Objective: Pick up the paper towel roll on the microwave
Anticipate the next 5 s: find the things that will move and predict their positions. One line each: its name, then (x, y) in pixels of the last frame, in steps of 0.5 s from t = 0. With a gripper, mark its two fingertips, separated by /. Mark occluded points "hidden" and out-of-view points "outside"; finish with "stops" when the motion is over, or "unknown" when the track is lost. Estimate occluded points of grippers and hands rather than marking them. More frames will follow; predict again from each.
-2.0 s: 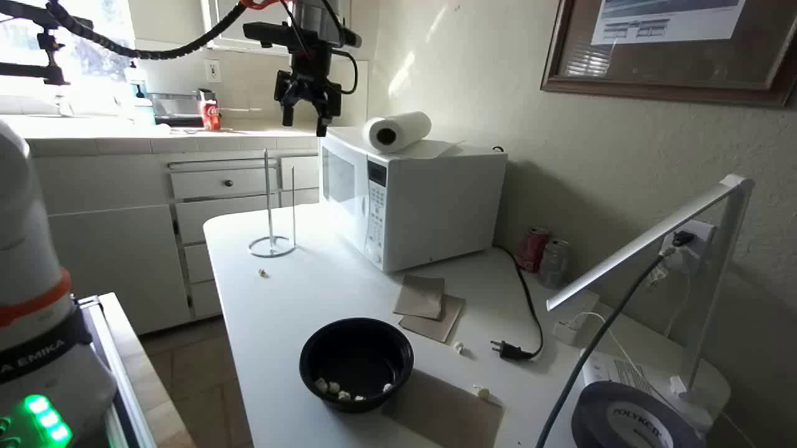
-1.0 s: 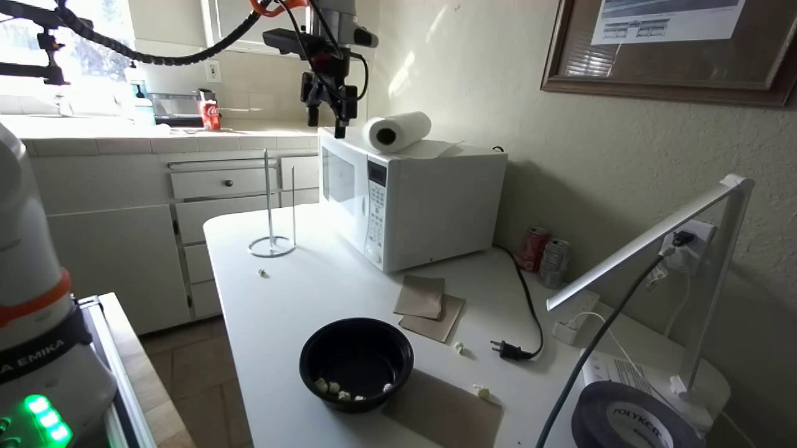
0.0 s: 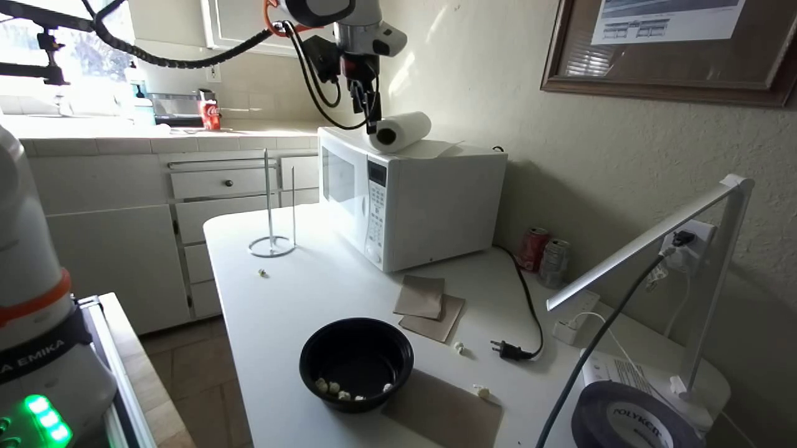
white paper towel roll: (398, 132) (398, 132) (398, 132) (398, 132) (404, 132) (411, 126) (414, 116) (415, 109) (417, 102) (418, 95) (420, 93)
gripper: (372, 133)/(359, 114) (381, 134)/(371, 111) (385, 135)/(377, 110) (383, 133)/(380, 118) (386, 129)/(385, 122) (395, 117)/(393, 112) (400, 97)/(396, 95) (404, 79)/(400, 78) (410, 69)/(405, 70) (410, 51)/(404, 54) (411, 45)/(405, 48)

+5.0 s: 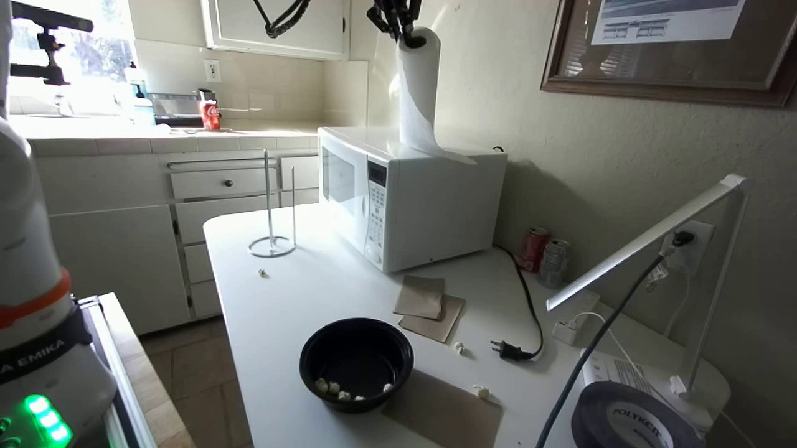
white paper towel roll: (420, 93) (420, 92) (422, 92) (425, 91) (429, 91) (436, 91) (441, 92) (434, 93) (427, 93) (429, 95) (421, 101)
gripper: (411, 45)/(405, 48) (412, 44)/(406, 48) (412, 22)/(405, 26) (411, 20)/(404, 25) (415, 18)/(409, 22) (414, 21)/(407, 24) (414, 23)/(406, 27) (420, 13)/(395, 26) outside outside outside

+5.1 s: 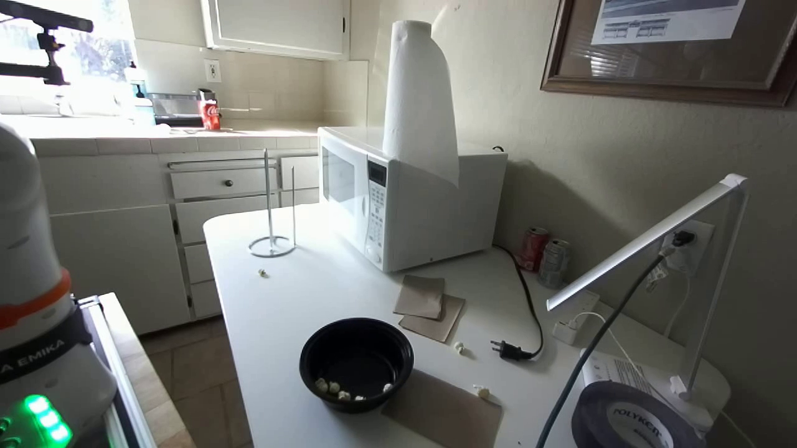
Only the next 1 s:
white paper towel roll: (418, 102) (412, 109) (405, 116)

